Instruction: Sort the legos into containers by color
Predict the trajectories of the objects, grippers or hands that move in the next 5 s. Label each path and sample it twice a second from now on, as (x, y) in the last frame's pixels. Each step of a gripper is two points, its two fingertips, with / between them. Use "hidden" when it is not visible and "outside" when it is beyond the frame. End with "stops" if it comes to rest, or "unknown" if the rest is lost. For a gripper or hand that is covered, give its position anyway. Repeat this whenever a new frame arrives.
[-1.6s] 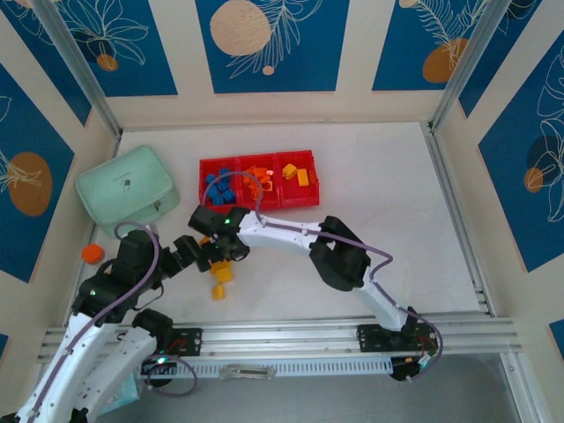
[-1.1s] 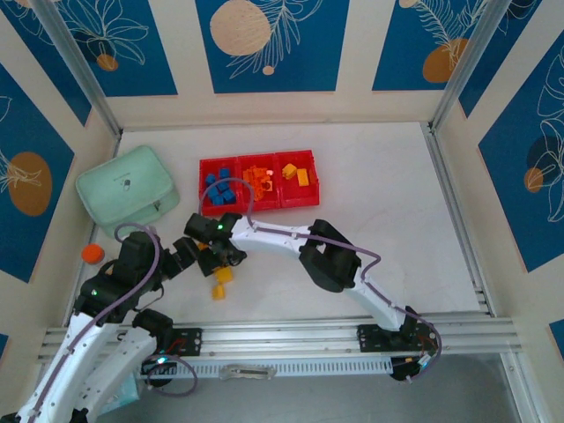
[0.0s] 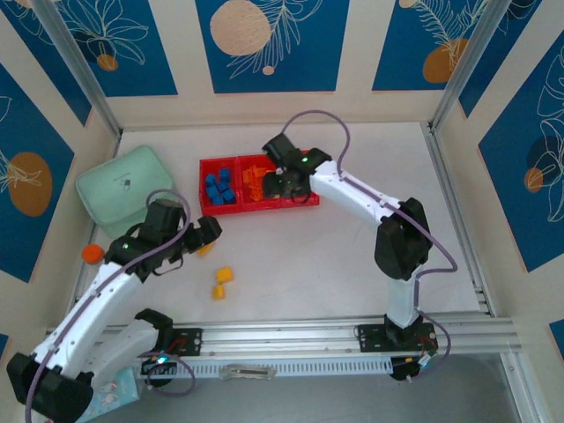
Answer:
long yellow lego brick: (204, 245) (204, 245) (204, 245) (204, 245) (204, 245) (204, 245) (206, 246) (219, 232) (248, 217) (277, 202) (300, 189)
robot's left gripper: (187, 244)/(214, 228) (202, 232)/(228, 217) (196, 231)/(224, 219) (194, 234)/(221, 222) (198, 247)/(223, 236) (200, 248)/(218, 244) (203, 249)/(213, 248) (218, 232)/(227, 232) (272, 187)/(281, 187) (292, 166)/(301, 167) (280, 166)/(297, 167)
robot's right gripper: (271, 192)/(290, 190) (287, 164)/(311, 163) (279, 188)/(309, 184) (271, 237)/(301, 231) (273, 242)/(303, 238) (274, 241)/(304, 237) (275, 239)/(305, 236) (296, 215)/(326, 219) (319, 207)/(349, 215) (320, 207)/(350, 215) (314, 211)/(344, 217)

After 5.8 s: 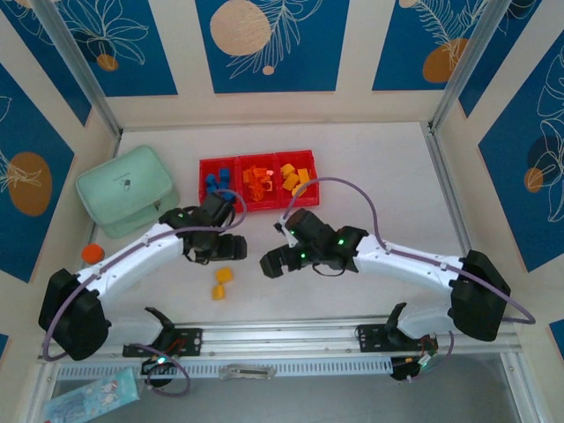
yellow square lego brick: (224, 275) (224, 275) (227, 276) hidden hidden (302, 175) stops
robot's left gripper: (215, 255)/(240, 253) (213, 274)/(235, 271) (220, 275)/(235, 272) (225, 267)/(237, 265) (264, 204)/(275, 203) (297, 157)/(309, 157) (290, 163)/(307, 165) (250, 204)/(270, 205) (211, 265)/(233, 262) (207, 292)/(230, 288) (213, 298)/(230, 295)
robot's right gripper: (268, 264)/(294, 251) (264, 265)/(290, 253) (264, 264)/(291, 252) (275, 243)/(303, 236) (322, 214)/(351, 219) (329, 210)/(357, 217) (322, 209)/(350, 215) (294, 236)/(320, 230) (271, 264)/(295, 251) stops

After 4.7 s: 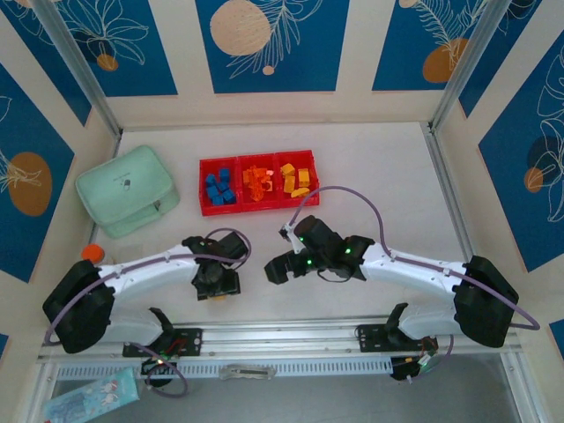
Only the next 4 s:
small yellow lego brick: (218, 292) (219, 294) hidden hidden (291, 177) (294, 174) stops
robot's left gripper: (212, 295)/(232, 292) (215, 298)/(228, 295) (223, 286)/(234, 283) (282, 204)/(291, 204) (286, 166)/(300, 166) (268, 162)/(296, 162) (159, 209)/(193, 201) (152, 221)/(184, 217) (161, 205)/(192, 204)
robot's right gripper: (270, 270)/(294, 257) (272, 265)/(297, 253) (282, 251)/(307, 242) (323, 221)/(350, 223) (337, 212)/(363, 217) (341, 208)/(367, 216) (373, 202)/(403, 212) (360, 196)/(389, 198) (356, 198)/(384, 197)

